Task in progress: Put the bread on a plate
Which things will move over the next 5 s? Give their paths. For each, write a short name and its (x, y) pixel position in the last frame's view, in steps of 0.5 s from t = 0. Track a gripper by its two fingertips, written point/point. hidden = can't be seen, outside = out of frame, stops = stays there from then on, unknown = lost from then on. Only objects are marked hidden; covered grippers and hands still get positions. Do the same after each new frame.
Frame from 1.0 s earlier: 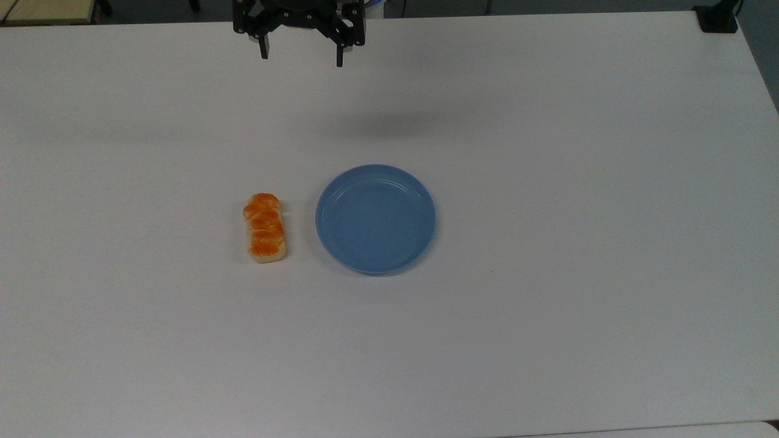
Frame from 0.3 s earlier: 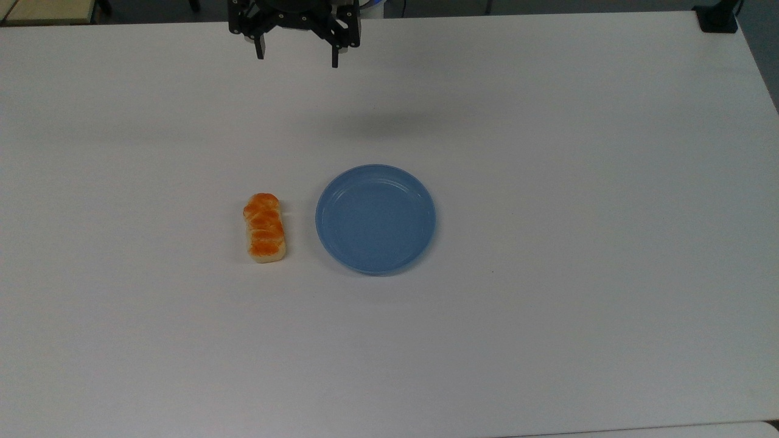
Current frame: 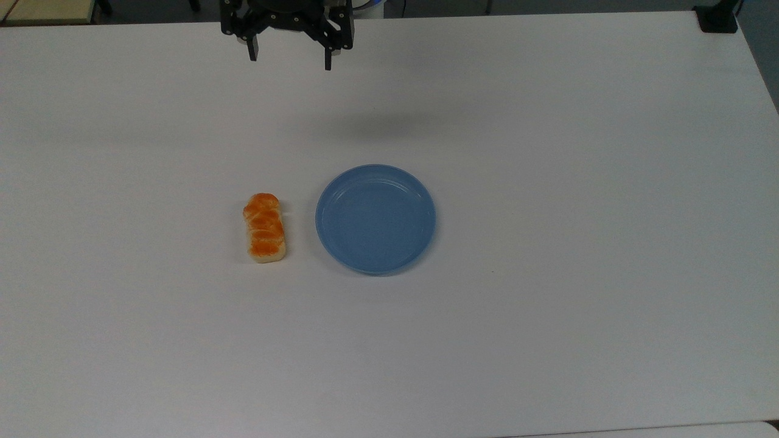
golden bread loaf: (264, 227) (264, 227) (264, 227) (264, 227) (264, 227) (261, 227) (280, 221) (362, 215) (377, 220) stops
gripper: (256, 56)/(323, 64) (226, 84)/(293, 91) (222, 145)/(285, 149) (232, 215)/(289, 218) (240, 233)/(287, 235) (244, 233)/(279, 234) (255, 226)/(289, 229) (358, 222)/(393, 223) (360, 225)/(397, 227) (344, 207)/(400, 211) (298, 83)/(361, 92)

